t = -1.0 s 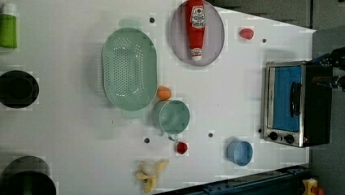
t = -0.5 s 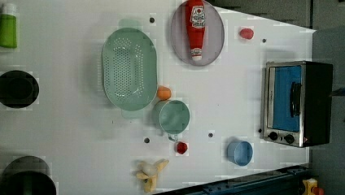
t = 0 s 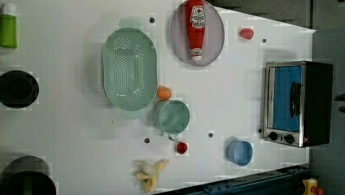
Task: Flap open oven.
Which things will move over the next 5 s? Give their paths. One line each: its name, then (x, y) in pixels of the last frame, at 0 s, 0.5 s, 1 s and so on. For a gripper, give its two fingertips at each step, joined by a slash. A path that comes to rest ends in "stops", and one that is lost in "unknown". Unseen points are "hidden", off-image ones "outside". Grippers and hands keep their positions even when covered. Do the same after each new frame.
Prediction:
blue oven door with black handle: (285, 99) (285, 99) (285, 99) (285, 99) (285, 99) (285, 99) (285, 99) (285, 99) (283, 99) (272, 99) (258, 98)
robot gripper: (339, 109)/(334, 99) (332, 108)/(331, 104) (326, 111)/(325, 108) (320, 109)/(320, 106) (309, 106)/(309, 103) (302, 104)/(302, 102) (296, 104)/(296, 100) (293, 102)/(293, 99) (288, 101)/(288, 98) (267, 100)/(267, 97) (247, 100)/(247, 96)

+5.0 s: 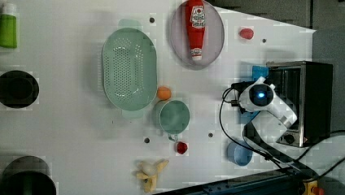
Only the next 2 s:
robot gripper: (245, 100)/(245, 96) (244, 99)/(244, 96) (243, 93)/(243, 89) (268, 93)/(268, 89) (285, 95)/(286, 90)

